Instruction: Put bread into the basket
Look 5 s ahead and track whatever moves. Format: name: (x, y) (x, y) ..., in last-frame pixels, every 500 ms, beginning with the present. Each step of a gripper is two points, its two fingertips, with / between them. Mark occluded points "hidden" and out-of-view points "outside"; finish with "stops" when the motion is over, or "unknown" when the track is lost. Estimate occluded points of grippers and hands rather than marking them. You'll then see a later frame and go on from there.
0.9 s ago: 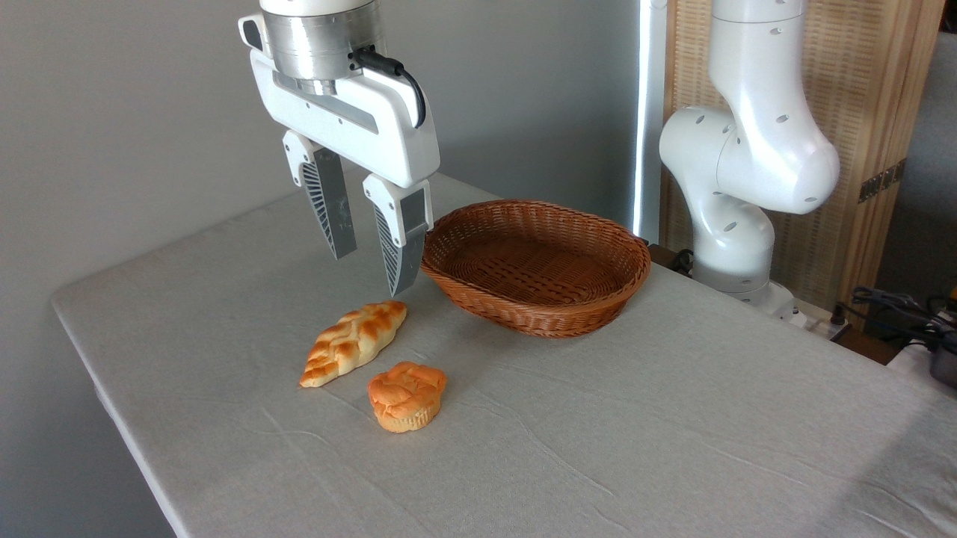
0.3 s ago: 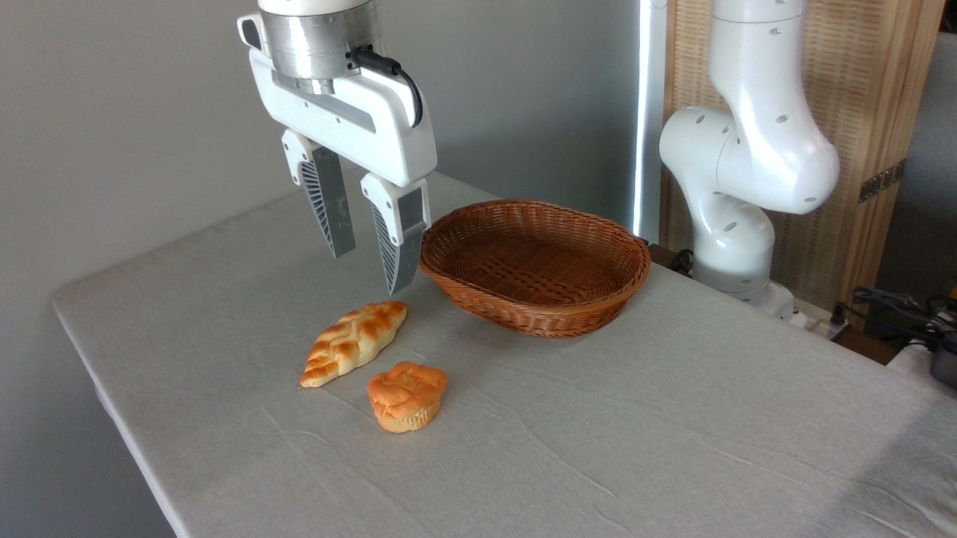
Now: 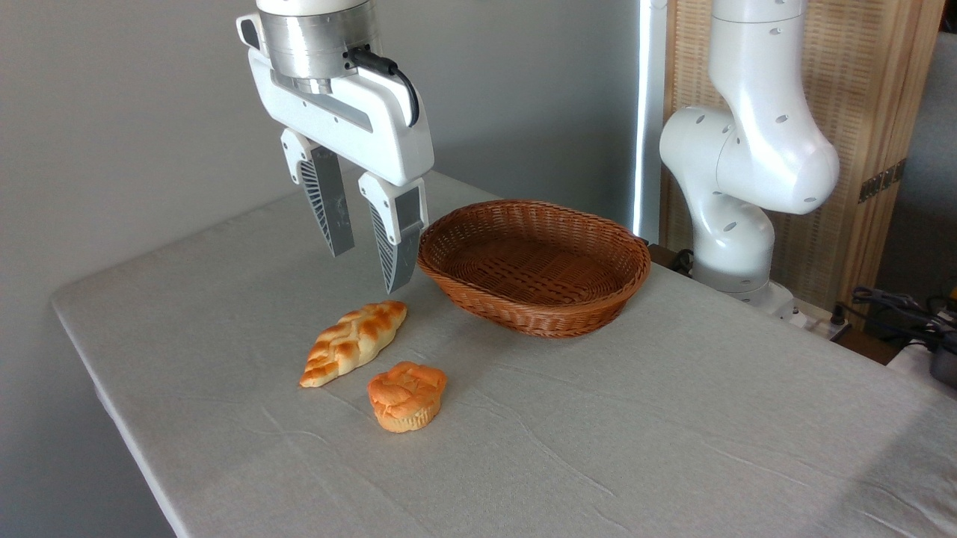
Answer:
braided bread loaf: (353, 342) (353, 342) (353, 342) (353, 342) (353, 342) (353, 342) (353, 342) (353, 342) (353, 343) (339, 331) (384, 260)
robot gripper: (341, 254)/(395, 291) (341, 248)/(390, 284) (342, 244)/(390, 281) (339, 242)/(383, 279) (329, 242)/(371, 279) (323, 267)/(360, 299) (336, 302)/(369, 330) (340, 312)/(373, 336) (344, 323)/(372, 345) (337, 317)/(359, 335) (384, 248)/(400, 259)

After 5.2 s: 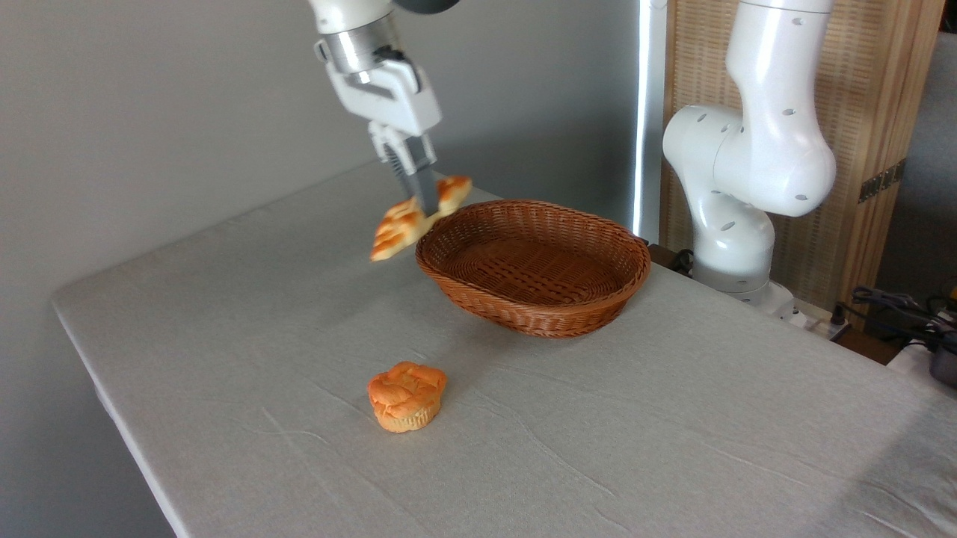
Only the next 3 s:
braided bread loaf: (420, 218) (479, 223) (484, 224) (488, 225) (492, 235) stops
robot gripper: (419, 206)/(432, 214) (477, 214)/(489, 220) (481, 215)/(493, 221) (459, 194)/(481, 206) (420, 180)/(458, 200) (376, 212)/(420, 238) (332, 244)/(383, 275)

